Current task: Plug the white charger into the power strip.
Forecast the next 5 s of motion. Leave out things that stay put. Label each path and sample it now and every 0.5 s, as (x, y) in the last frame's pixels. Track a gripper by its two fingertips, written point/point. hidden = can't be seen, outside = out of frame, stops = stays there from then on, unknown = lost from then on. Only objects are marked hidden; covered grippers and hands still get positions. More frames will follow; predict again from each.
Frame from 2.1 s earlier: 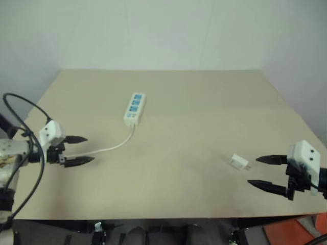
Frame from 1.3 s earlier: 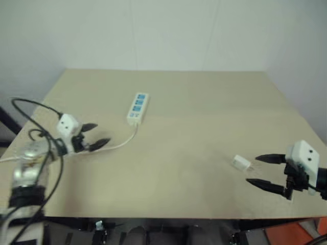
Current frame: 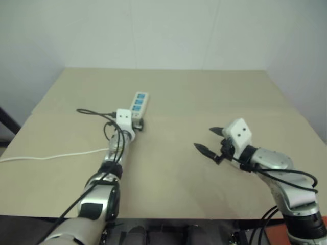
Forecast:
white power strip with blue sockets: (137, 109) (137, 109) (146, 114) (155, 139) (161, 157) (169, 162) (175, 166) stops
white charger: (240, 162) (240, 162) (240, 162) (240, 162) (240, 162) (240, 162) (240, 162) (233, 152) (226, 142) (199, 133) (169, 139)
left gripper: (127, 116)/(143, 119) (127, 117)/(144, 119) (132, 120)/(146, 126) (133, 138)/(143, 151) (137, 150)/(142, 168) (144, 154)/(148, 172) (151, 156)/(153, 176) stops
right gripper: (209, 129)/(194, 143) (211, 131)/(195, 144) (212, 132)/(196, 146) (223, 132)/(208, 148) (232, 137)/(220, 154) (234, 145)/(225, 161) (236, 152)/(228, 167) (228, 142)/(221, 154) (219, 133)/(213, 141) (194, 123)/(190, 129) (168, 128)/(164, 134)

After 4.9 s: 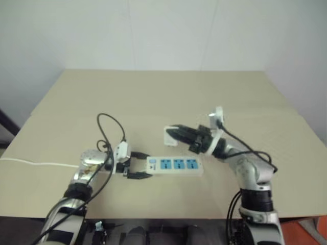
white charger: (171, 136) (162, 150) (162, 152) (163, 154) (166, 155) (163, 156) (162, 157) (161, 156) (162, 157) stops
left gripper: (151, 156)/(153, 176) (149, 155)/(152, 175) (150, 155)/(152, 175) (150, 155)/(152, 175) (150, 155)/(152, 175) (148, 156)/(150, 175) (147, 156)/(149, 175) (146, 157)/(149, 175) (147, 157)/(149, 175) (148, 157)/(150, 179) (137, 152)/(137, 176)
right gripper: (170, 126)/(166, 130) (159, 140)/(156, 147) (159, 143)/(157, 150) (160, 145)/(159, 152) (163, 146)/(162, 154) (160, 148)/(159, 156) (159, 149)/(158, 157) (158, 149)/(157, 157) (161, 147)/(159, 161) (164, 142)/(161, 162) (200, 141)/(197, 164)

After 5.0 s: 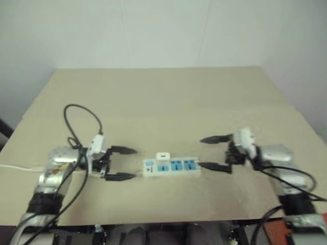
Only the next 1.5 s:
left gripper: (137, 152)/(137, 176) (131, 153)/(132, 176) (131, 155)/(131, 176) (133, 156)/(133, 177)
right gripper: (200, 141)/(197, 164) (225, 152)/(220, 172) (236, 154)/(230, 174) (240, 156)/(234, 177)

